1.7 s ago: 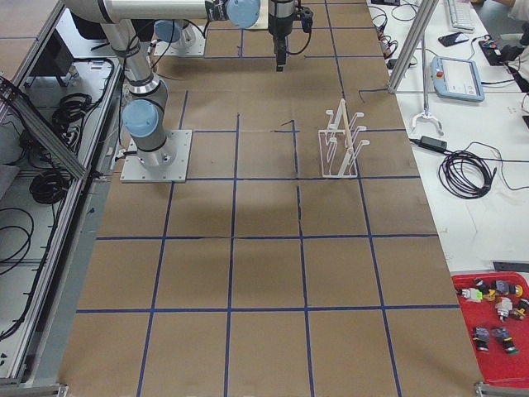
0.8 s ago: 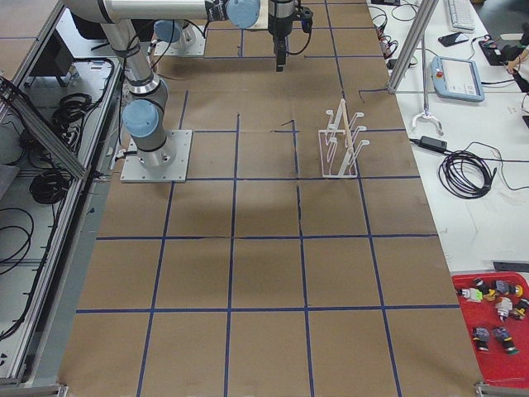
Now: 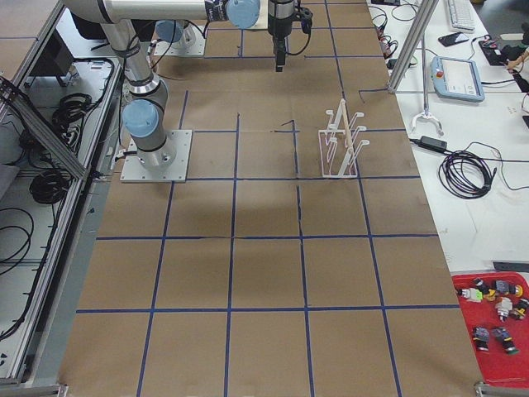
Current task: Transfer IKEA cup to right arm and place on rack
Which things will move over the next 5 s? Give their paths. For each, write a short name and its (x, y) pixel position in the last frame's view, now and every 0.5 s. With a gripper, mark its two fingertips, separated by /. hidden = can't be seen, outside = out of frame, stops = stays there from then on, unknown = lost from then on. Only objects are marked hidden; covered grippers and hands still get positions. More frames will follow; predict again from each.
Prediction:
robot's left gripper: outside outside outside outside/(278, 5) (276, 11)/(277, 20) (274, 12)/(274, 22) (275, 11)/(276, 20) (277, 16)/(277, 18) (280, 9)/(280, 9) outside outside
robot's right gripper: (277, 54)/(279, 71) (277, 55)/(279, 71) (277, 55)/(279, 71) (283, 52)/(285, 68) (298, 47)/(295, 66) (305, 42)/(294, 63) (309, 30)/(297, 53) (297, 27)/(285, 48) (294, 23)/(282, 42) stops

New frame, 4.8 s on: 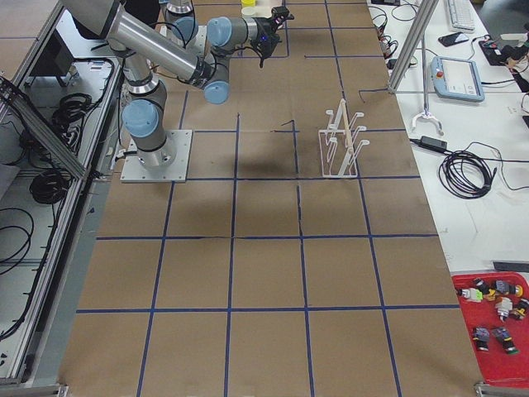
light blue cup: hidden hidden hidden (338, 0) (330, 10) (321, 22) (312, 33) (311, 36) stops
robot's left gripper: outside outside outside outside (325, 7)/(325, 7) (316, 19)/(316, 19) (304, 31)/(304, 31) stops
robot's right gripper: (294, 19)/(283, 39) (294, 19)/(283, 39) (294, 19)/(283, 40) (294, 19)/(283, 40) (294, 19)/(283, 40) (296, 27)/(284, 46) (299, 32)/(287, 50) (304, 29)/(292, 48) (310, 32)/(298, 51) (317, 32)/(305, 51) (319, 31)/(307, 50)

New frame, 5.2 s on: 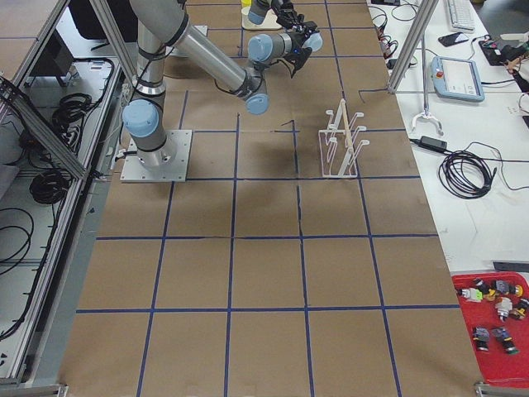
light blue cup: (312, 38) (312, 38) (312, 38) (312, 39) (315, 41) (325, 49) (334, 56) (352, 72) (368, 87) (373, 98) (370, 105)
robot's left gripper: (302, 34)/(302, 34) (303, 34)/(302, 34) (305, 33)/(302, 33) (309, 30)/(296, 30) (312, 16)/(296, 16) (319, 5)/(304, 4) (331, 8)/(325, 9) (317, 14)/(318, 19) outside/(300, 4) outside outside
robot's right gripper: (318, 31)/(307, 49) (318, 32)/(309, 46) (318, 32)/(310, 45) (318, 32)/(310, 45) (319, 31)/(310, 45) (327, 37)/(319, 52) (338, 47)/(336, 65) (358, 57)/(361, 74) (368, 81)/(373, 95) (373, 92)/(379, 106) (370, 100)/(376, 113)

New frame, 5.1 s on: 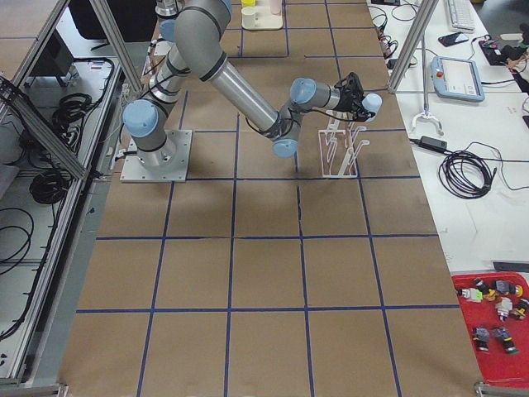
light blue cup: (369, 107) (364, 113) (359, 118) stops
robot's left gripper: outside outside outside (253, 2)/(253, 11) (250, 12)/(249, 21) (248, 11)/(247, 20) (249, 13)/(249, 15) (257, 3)/(257, 3) outside outside outside
robot's right gripper: (370, 101)/(375, 115) (365, 102)/(371, 120) (366, 100)/(372, 119) (372, 76)/(380, 96) (362, 46)/(367, 70) (342, 22)/(343, 49) (336, 12)/(332, 40) (336, 13)/(331, 40) (337, 15)/(332, 41) (337, 16)/(332, 43) (338, 19)/(332, 45)

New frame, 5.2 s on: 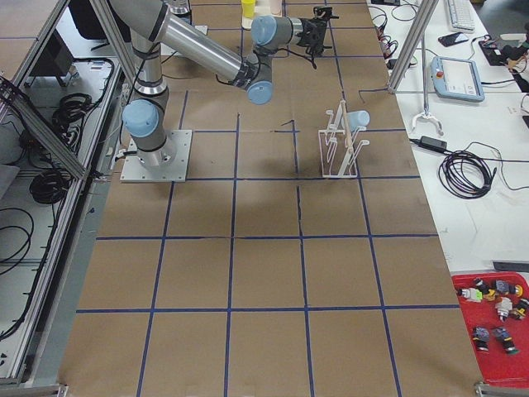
cream white cup: hidden (319, 5) (313, 13) (304, 25) (303, 28) (303, 32) (304, 35) stops
robot's left gripper: outside outside (303, 14)/(302, 14) (299, 28)/(298, 28) (296, 30)/(296, 30) stops
robot's right gripper: (338, 20)/(332, 46) (336, 22)/(327, 46) (334, 23)/(324, 46) (332, 27)/(323, 49) (330, 32)/(320, 54) (324, 37)/(313, 57) (320, 40)/(308, 59) (320, 38)/(308, 57) (317, 32)/(306, 52) (314, 29)/(303, 49) (314, 29)/(303, 49)

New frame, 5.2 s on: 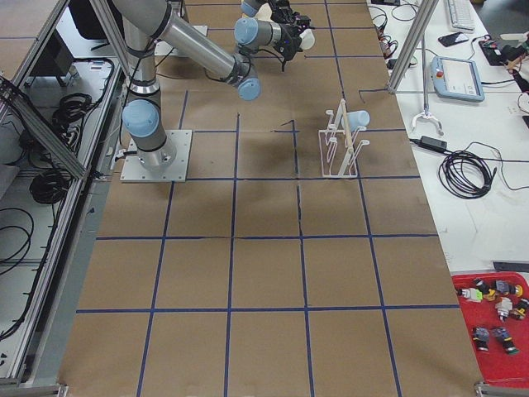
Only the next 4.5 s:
cream white cup: (305, 36) (305, 36) (305, 36) (305, 37) (306, 37) (309, 38) (313, 39) (320, 44) (342, 66) (363, 88)
robot's left gripper: (295, 33)/(295, 33) (295, 33)/(295, 33) (295, 33)/(295, 33) (295, 32)/(295, 32) (300, 30)/(295, 30) (304, 27)/(292, 27) (312, 10)/(295, 10) (319, 0)/(304, 1) outside outside/(339, 4)
robot's right gripper: (314, 29)/(303, 49) (317, 29)/(305, 49) (317, 31)/(306, 49) (316, 33)/(309, 47) (316, 32)/(309, 47) (317, 32)/(309, 46) (319, 31)/(311, 45) (331, 36)/(325, 53) (348, 49)/(349, 67) (374, 80)/(378, 94)

